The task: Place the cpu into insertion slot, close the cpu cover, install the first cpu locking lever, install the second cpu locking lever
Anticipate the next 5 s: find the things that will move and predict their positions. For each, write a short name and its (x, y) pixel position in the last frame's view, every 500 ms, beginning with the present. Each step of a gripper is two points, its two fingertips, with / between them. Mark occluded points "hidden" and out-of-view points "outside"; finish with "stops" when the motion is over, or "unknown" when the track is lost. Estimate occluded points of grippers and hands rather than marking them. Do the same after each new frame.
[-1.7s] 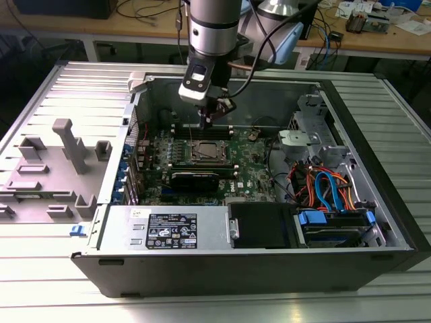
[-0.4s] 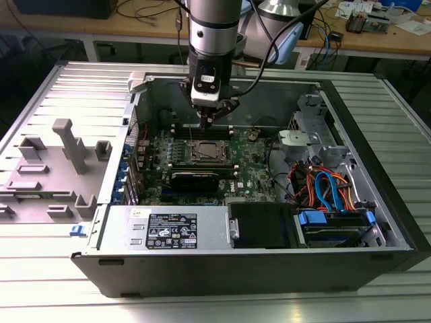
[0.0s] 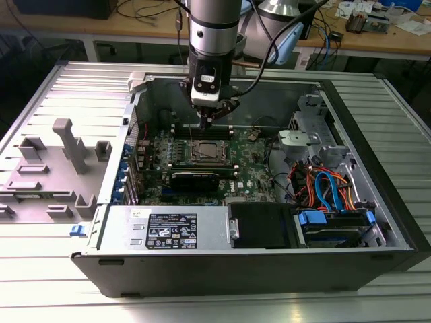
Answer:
gripper: (205, 127)/(205, 127) (205, 127)/(205, 127) (205, 127)/(205, 127) (205, 127)/(205, 127) (202, 127)/(202, 127) (194, 127)/(193, 127) (190, 127)/(190, 127) stops

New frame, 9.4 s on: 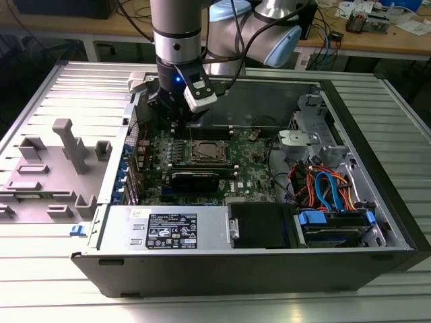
metal cpu locking lever: (191, 133) (191, 133) (191, 133) (191, 133) (191, 133) (191, 133) (191, 133) (192, 133) (196, 134) (200, 134) (203, 135)
gripper: (182, 133)/(181, 133) (182, 129)/(182, 129) (182, 127)/(181, 127) (182, 127)/(182, 127) (182, 126)/(182, 126) (182, 125)/(182, 125) (183, 125)/(183, 125) (187, 125)/(186, 125) (190, 125)/(190, 125) stops

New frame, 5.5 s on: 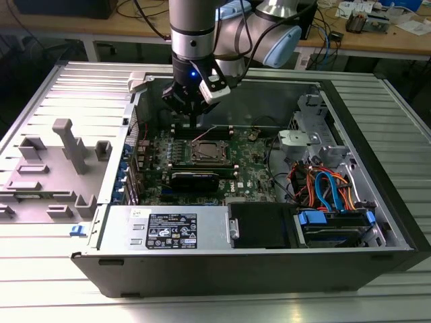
gripper: (193, 126)/(192, 126) (193, 126)/(192, 126) (193, 126)/(192, 126) (193, 126)/(192, 126) (193, 126)/(193, 126) (196, 128)/(196, 128) (198, 130)/(198, 130) (199, 130)/(199, 130) stops

